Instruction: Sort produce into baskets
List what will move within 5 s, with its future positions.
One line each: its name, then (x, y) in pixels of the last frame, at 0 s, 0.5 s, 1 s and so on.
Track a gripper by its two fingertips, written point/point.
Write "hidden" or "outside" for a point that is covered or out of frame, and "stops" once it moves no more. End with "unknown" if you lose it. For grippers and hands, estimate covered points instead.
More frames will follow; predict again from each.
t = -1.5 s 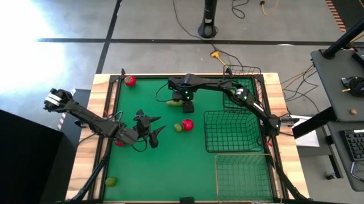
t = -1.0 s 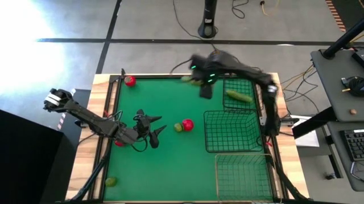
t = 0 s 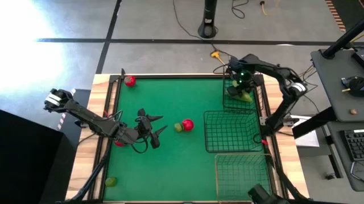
green lime: (178, 127) (178, 127) (178, 127) (178, 127) (178, 127) (178, 131) (177, 141) (176, 154) (176, 161) hidden hidden
robot's left gripper: (164, 117)/(168, 125) (163, 117)/(167, 126) (163, 115)/(167, 123) (172, 121)/(174, 128) (177, 122)/(179, 132) (178, 123)/(181, 133) (179, 132)/(181, 138) (177, 153)/(178, 161) (179, 160)/(179, 171) (167, 159)/(166, 170) (166, 158)/(165, 169)
robot's right gripper: (240, 96)/(245, 94) (240, 91)/(246, 87) (237, 93)/(246, 87) (221, 101)/(227, 92) (219, 102)/(226, 92) (217, 102)/(223, 91) (209, 115)/(212, 102) (194, 164)/(194, 148) (183, 183)/(184, 167) (178, 176)/(179, 161) (181, 170)/(181, 157)

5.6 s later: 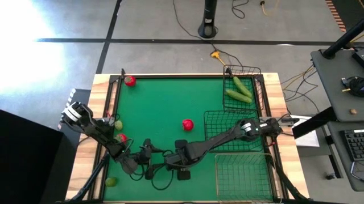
pale green lime: (118, 125) (118, 125) (118, 125) (118, 125) (118, 125) (118, 125) (118, 125) (117, 126) (118, 128) (118, 129) (133, 124)
robot's left gripper: (165, 152)/(166, 164) (166, 149)/(167, 160) (171, 143)/(174, 154) (173, 151)/(174, 162) (161, 130)/(165, 139) (141, 108)/(149, 113) (129, 106)/(136, 115) (118, 113)/(120, 124) (117, 122)/(119, 132) (118, 125)/(121, 133) (129, 122)/(131, 127)
robot's right gripper: (179, 165)/(178, 158) (207, 135)/(210, 129) (228, 134)/(233, 131) (221, 132)/(227, 130) (219, 136)/(228, 132) (214, 128)/(225, 121) (209, 130)/(219, 121) (210, 136)/(219, 126) stops

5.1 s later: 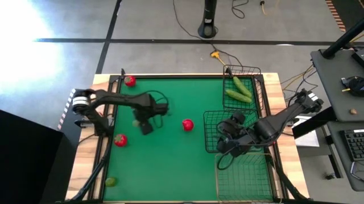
pale green lime: (137, 123) (174, 127) (211, 131) (227, 131) (230, 129) (232, 128) (232, 130) (239, 131) hidden hidden hidden
robot's left gripper: (140, 119)/(142, 124) (200, 114)/(201, 119) (222, 129)/(223, 134) (230, 127)/(232, 133) (234, 125)/(236, 129) (235, 125)/(237, 128) (235, 126)/(238, 132) (221, 116)/(224, 128) (190, 125)/(193, 138) (176, 129)/(178, 142) (134, 166)/(136, 178)
robot's right gripper: (214, 136)/(220, 123) (223, 137)/(229, 124) (231, 138)/(235, 125) (236, 137)/(240, 126) (233, 136)/(238, 125) (229, 135)/(235, 123) (231, 134)/(234, 129) (238, 136)/(241, 130) (228, 135)/(232, 130) (229, 136)/(235, 129) (226, 132)/(234, 124)

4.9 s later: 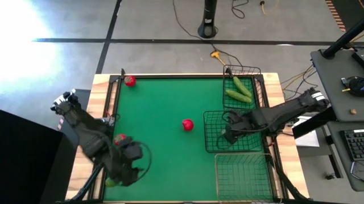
green lime: (111, 182) hidden hidden hidden hidden hidden hidden (175, 157) (176, 150) hidden hidden
robot's left gripper: (141, 158)/(143, 171) (116, 175)/(120, 186) (107, 172)/(111, 183) (108, 173)/(113, 185) (105, 178)/(108, 191) (109, 175)/(112, 187) (109, 176)/(111, 182) (162, 165)/(164, 172) (177, 144)/(180, 149) (172, 145)/(176, 150) (173, 144)/(178, 150)
robot's right gripper: (230, 132)/(238, 124) (220, 173)/(222, 162) outside outside outside outside outside outside outside outside outside

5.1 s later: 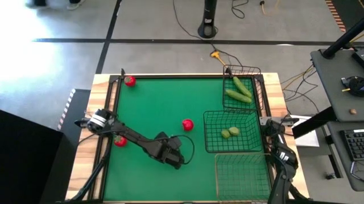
green lime: hidden (177, 142) (178, 146) hidden hidden hidden hidden hidden hidden hidden (237, 142)
robot's left gripper: (173, 143)/(178, 150) (163, 136)/(170, 147) (152, 125)/(158, 137) (138, 106)/(145, 119) (136, 108)/(143, 120) (138, 113)/(145, 124) (141, 115)/(148, 126) (143, 115)/(151, 126) (142, 112)/(149, 124) (146, 114)/(153, 126) (153, 123)/(158, 134)
robot's right gripper: outside outside/(192, 201) (173, 181)/(174, 166) (164, 157)/(166, 142) (167, 153)/(169, 140) (176, 153)/(175, 141) (179, 151)/(177, 141) (178, 150)/(177, 142) (205, 142)/(206, 133) (229, 136)/(235, 131) (226, 137)/(233, 131)

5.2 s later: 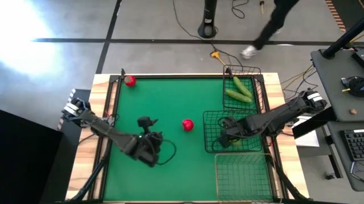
red tomato: (188, 125) (188, 125) (188, 125) (190, 125) (188, 137) (183, 159) (182, 169) (184, 169) (185, 166) (187, 163) hidden
robot's left gripper: (158, 120)/(161, 131) (178, 122)/(179, 134) (184, 120)/(187, 135) (186, 118)/(191, 130) (191, 129)/(194, 139) (184, 157)/(185, 169) (183, 163)/(184, 176) (185, 165)/(187, 179) (177, 159)/(178, 175) (157, 142)/(163, 156) (152, 140)/(158, 152)
robot's right gripper: (223, 138)/(232, 131) (218, 139)/(226, 129) (218, 137)/(226, 127) (218, 137)/(226, 128) (218, 137)/(226, 128) (205, 154)/(209, 141) (196, 184)/(195, 168) (191, 185)/(191, 168) (184, 179)/(185, 163) (182, 172)/(184, 157) (186, 173)/(188, 158)

